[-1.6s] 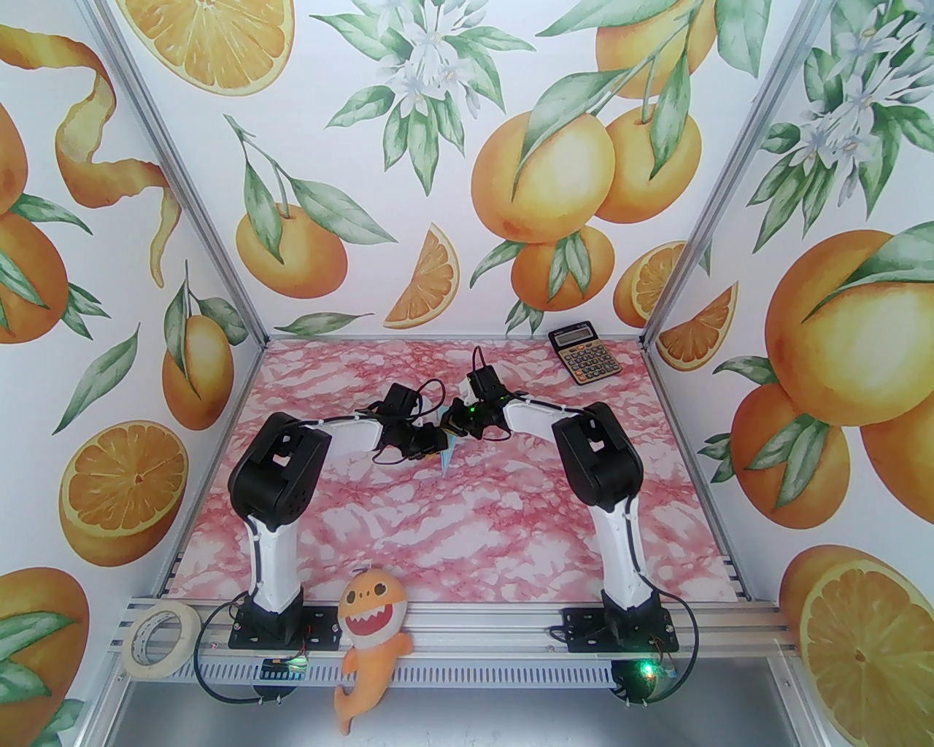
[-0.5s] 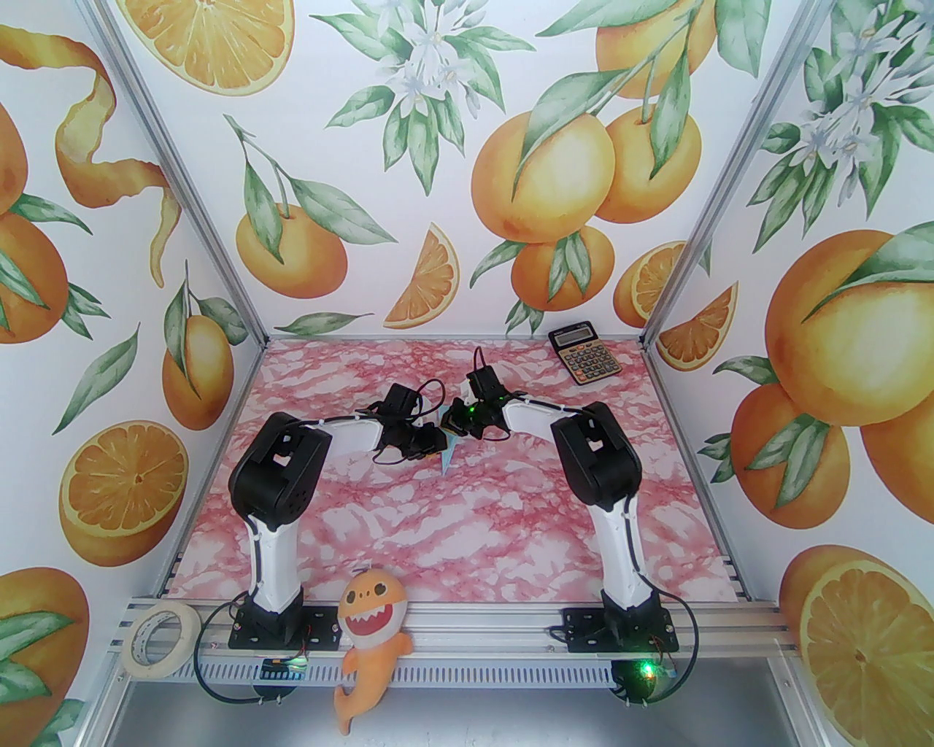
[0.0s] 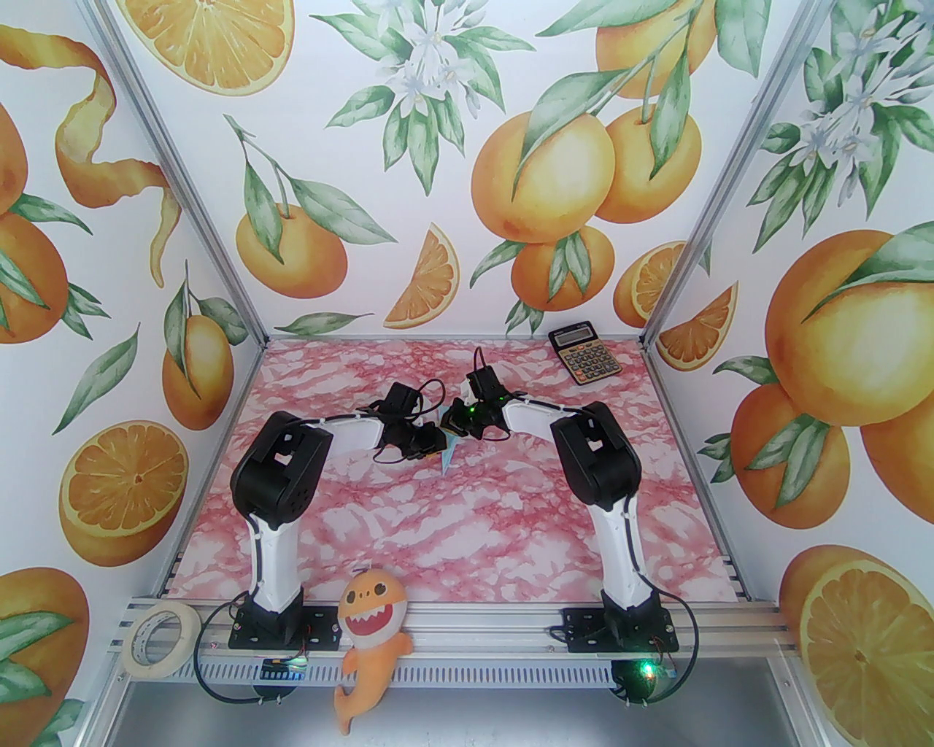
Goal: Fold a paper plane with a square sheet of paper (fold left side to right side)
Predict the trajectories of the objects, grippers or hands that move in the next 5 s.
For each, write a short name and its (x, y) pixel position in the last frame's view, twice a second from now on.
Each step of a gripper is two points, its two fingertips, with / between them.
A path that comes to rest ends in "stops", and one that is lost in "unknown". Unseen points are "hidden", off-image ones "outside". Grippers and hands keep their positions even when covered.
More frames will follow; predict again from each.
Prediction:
right gripper: (442, 426)/(441, 422) (442, 424)/(441, 420) (443, 423)/(441, 418) (445, 422)/(443, 417) (444, 420)/(442, 416) (446, 419)/(444, 414) (449, 418)/(447, 412) (452, 417)/(450, 410) (452, 416)/(451, 409) (456, 416)/(455, 410) (467, 433)/(467, 429)

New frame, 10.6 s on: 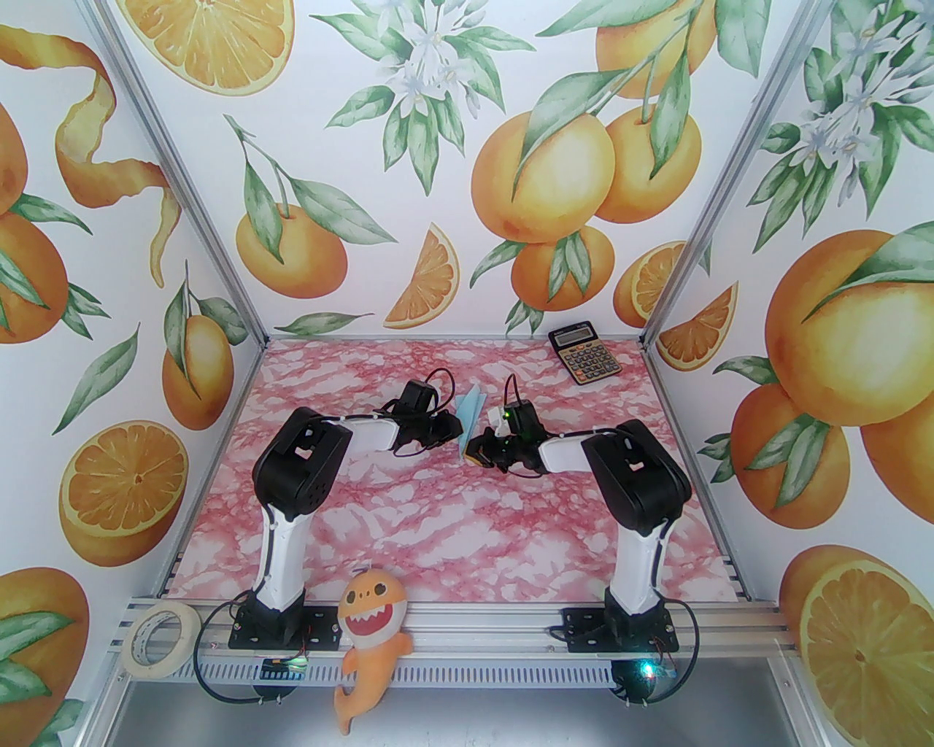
left gripper: (460, 435)/(461, 430) (460, 435)/(461, 430) (460, 435)/(461, 430) (460, 435)/(461, 430) (461, 435)/(462, 430) (461, 435)/(463, 430) (462, 435)/(463, 430) (464, 430)/(465, 425) (466, 421)/(468, 416) stops

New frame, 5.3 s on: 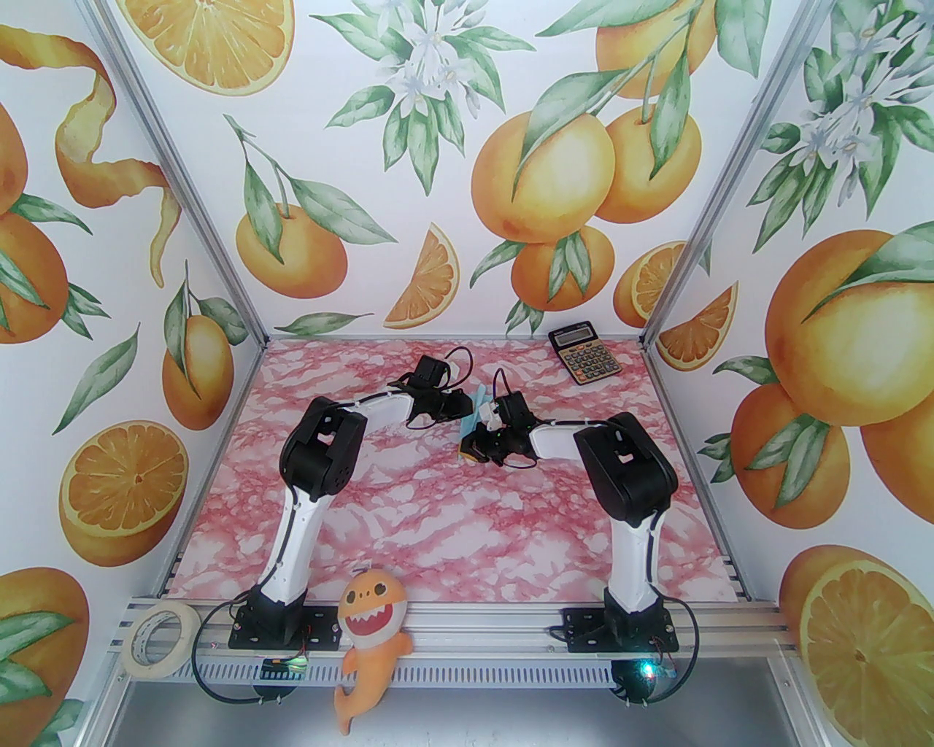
right gripper: (460, 451)/(461, 446) (463, 444)/(464, 439) (466, 436)/(466, 432) (468, 430)/(468, 426) (468, 431)/(469, 427) (468, 432)/(469, 428) (467, 431)/(468, 427) (466, 431)/(467, 426) (466, 430)/(467, 426) (464, 425)/(466, 420) (471, 415)/(471, 411)

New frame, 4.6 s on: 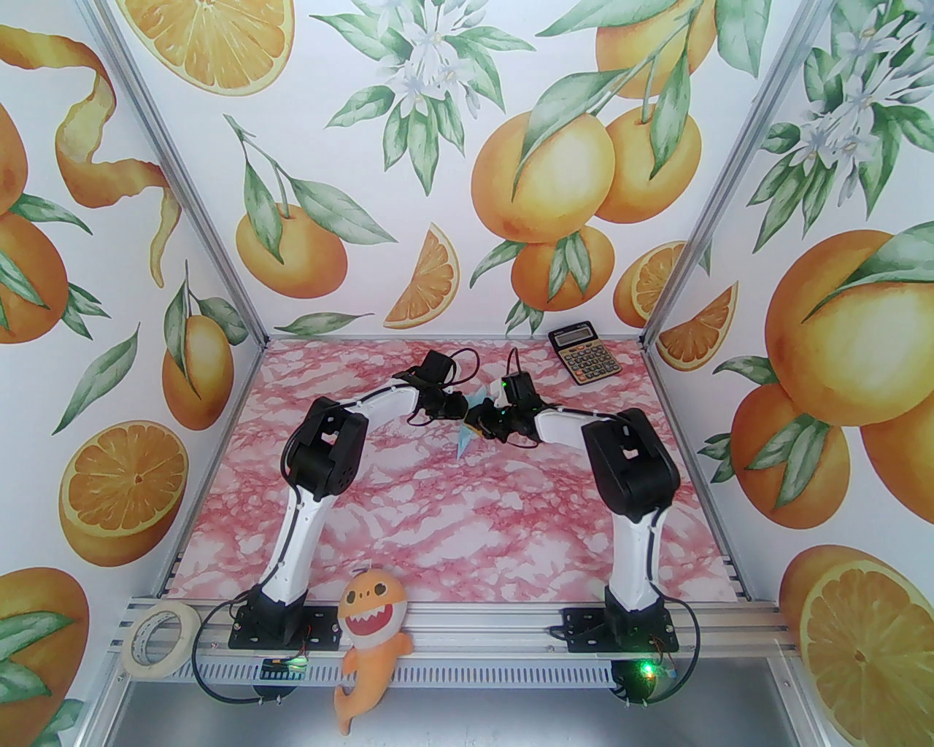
left gripper: (464, 419)/(466, 414) (466, 419)/(467, 414) (468, 427)/(470, 422) (471, 434)/(472, 430) (472, 441)/(474, 437) stops

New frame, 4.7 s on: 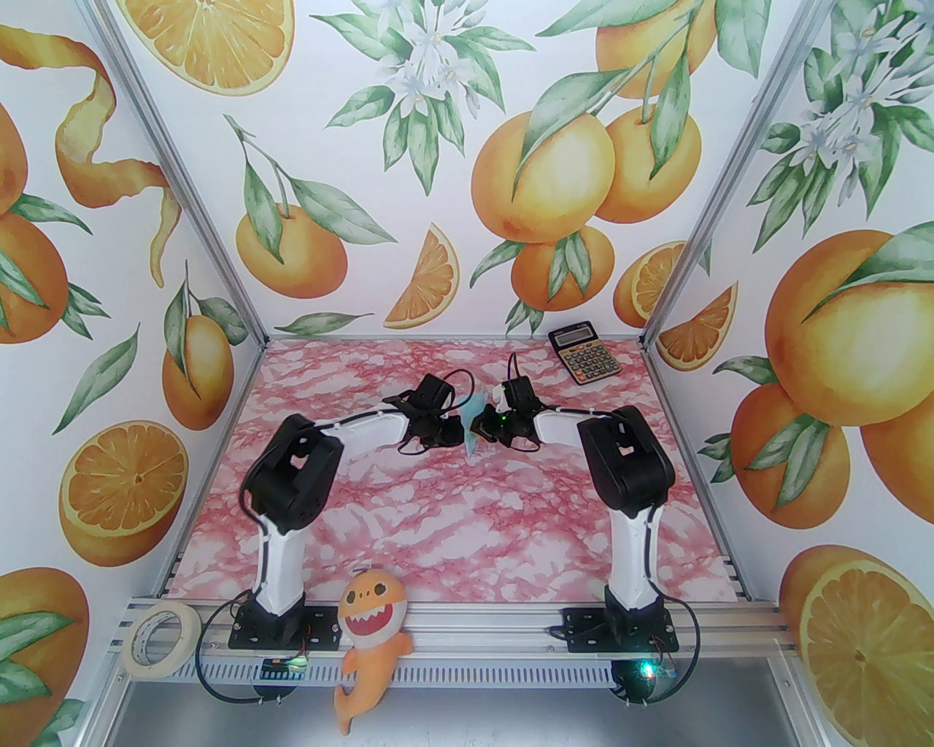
left gripper: (461, 444)/(463, 439) (473, 444)/(473, 439) (475, 447)/(475, 443) (473, 451)/(473, 447) (473, 452)/(473, 448) (473, 453)/(473, 448) (473, 454)/(473, 449) (473, 455)/(473, 451) (480, 441)/(480, 436) (459, 422)/(459, 416) (451, 421)/(451, 416)
right gripper: (471, 430)/(471, 426) (471, 429)/(473, 425) (471, 429)/(473, 425) (471, 429)/(472, 425) (471, 425)/(473, 420) (478, 410)/(479, 405) (480, 394)/(481, 390) (488, 386)/(490, 382) (496, 376)/(498, 370) (483, 399)/(485, 393) (471, 410)/(472, 404)

